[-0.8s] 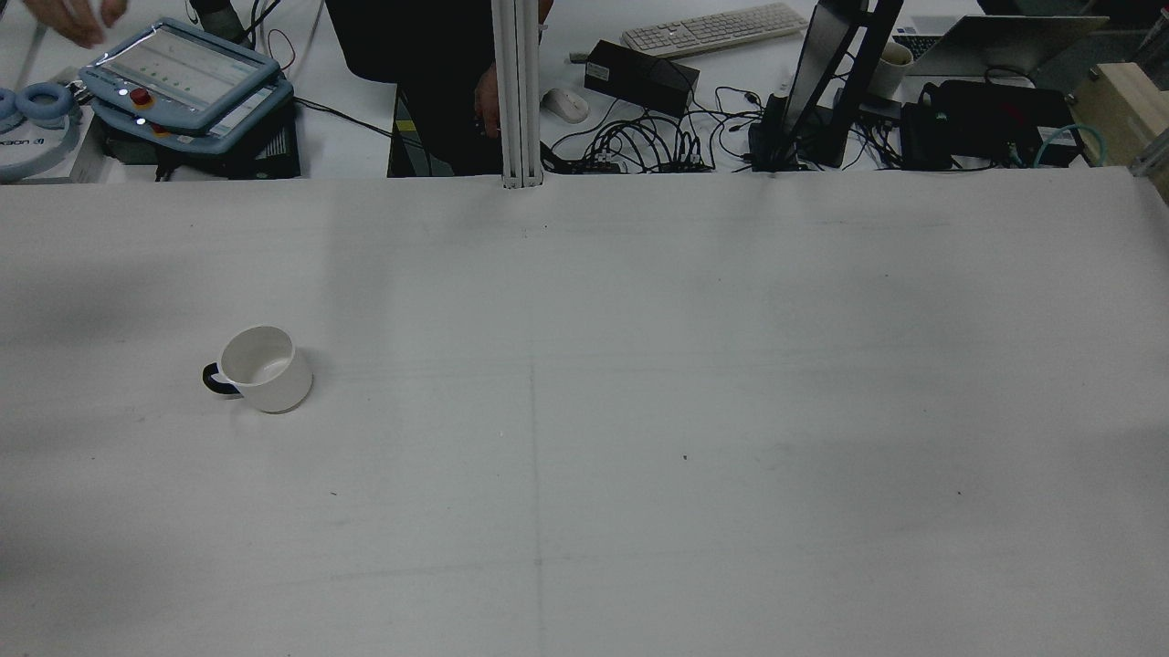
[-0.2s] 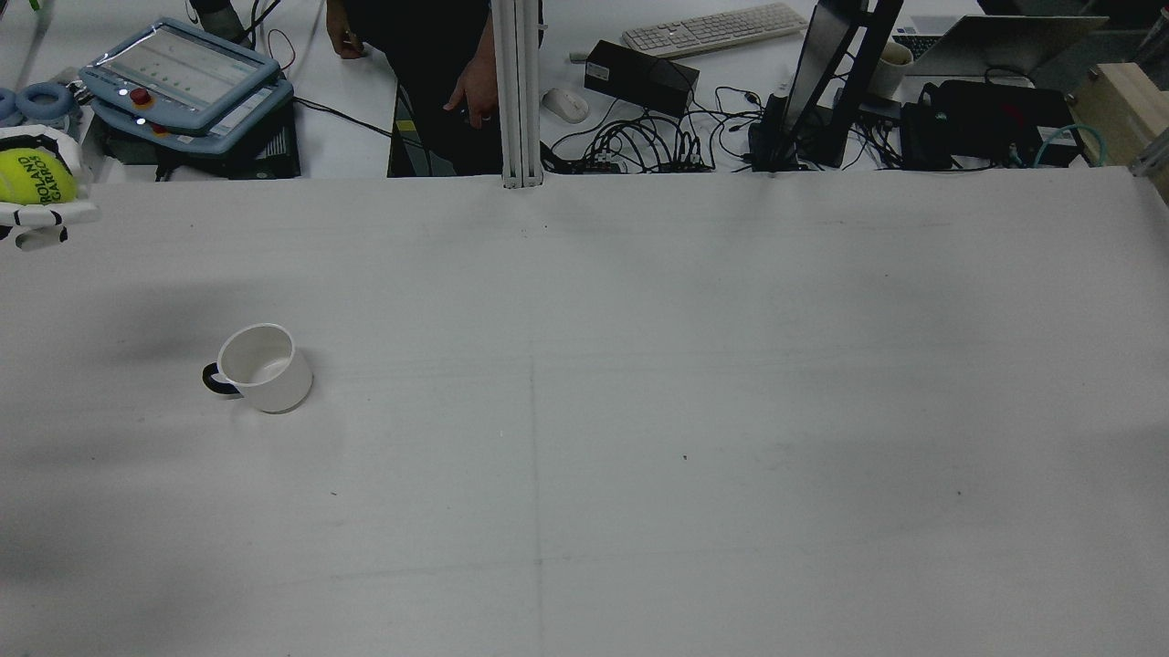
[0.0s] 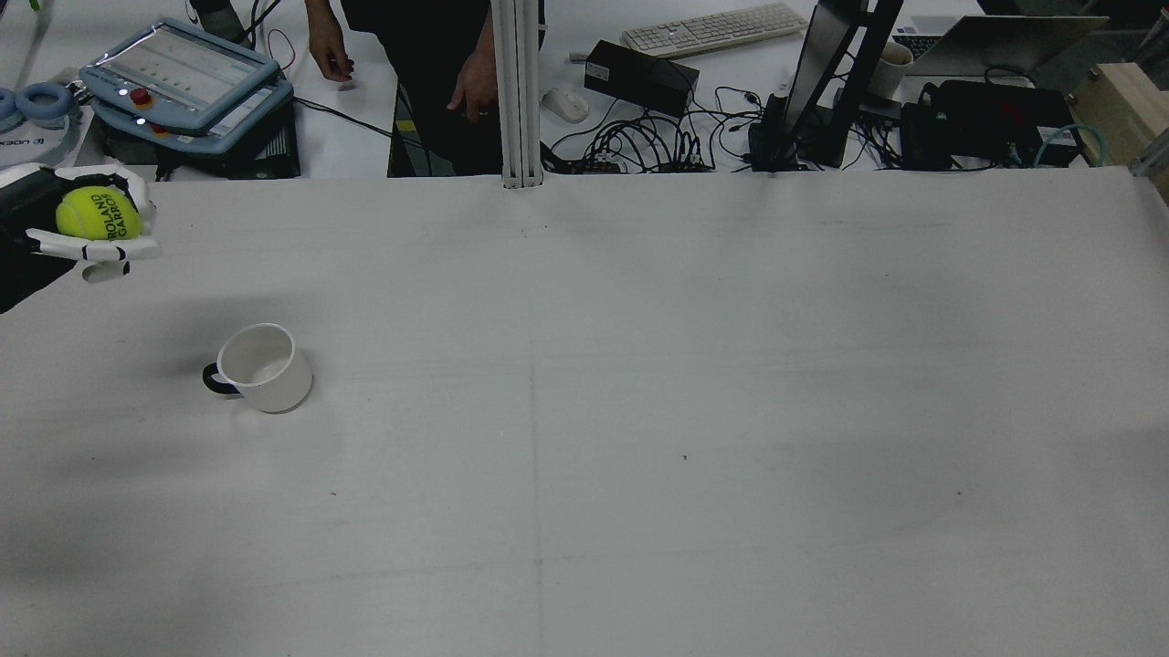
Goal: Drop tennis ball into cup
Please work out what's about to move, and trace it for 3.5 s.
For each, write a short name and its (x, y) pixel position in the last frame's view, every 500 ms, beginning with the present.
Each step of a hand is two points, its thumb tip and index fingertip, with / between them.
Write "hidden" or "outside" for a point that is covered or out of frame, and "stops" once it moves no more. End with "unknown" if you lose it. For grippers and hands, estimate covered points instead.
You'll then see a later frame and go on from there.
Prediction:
yellow tennis ball: (99, 217) (171, 263) (200, 271) (206, 273) (205, 274) (217, 290) (252, 360) (265, 363)
black and white robot hand: (157, 246)/(150, 214) (225, 294)/(219, 261) (252, 301)/(246, 270) (262, 304)/(253, 270) (254, 306)/(271, 244) (253, 302)/(269, 204) (250, 299)/(272, 212) (100, 153)/(99, 51)
human hand on the right: (447, 108)/(469, 120) (462, 103)/(484, 116) (463, 102)/(485, 115) (462, 102)/(484, 115) (462, 104)/(484, 117) (462, 104)/(484, 117) (462, 104)/(484, 117) (473, 102)/(490, 117)

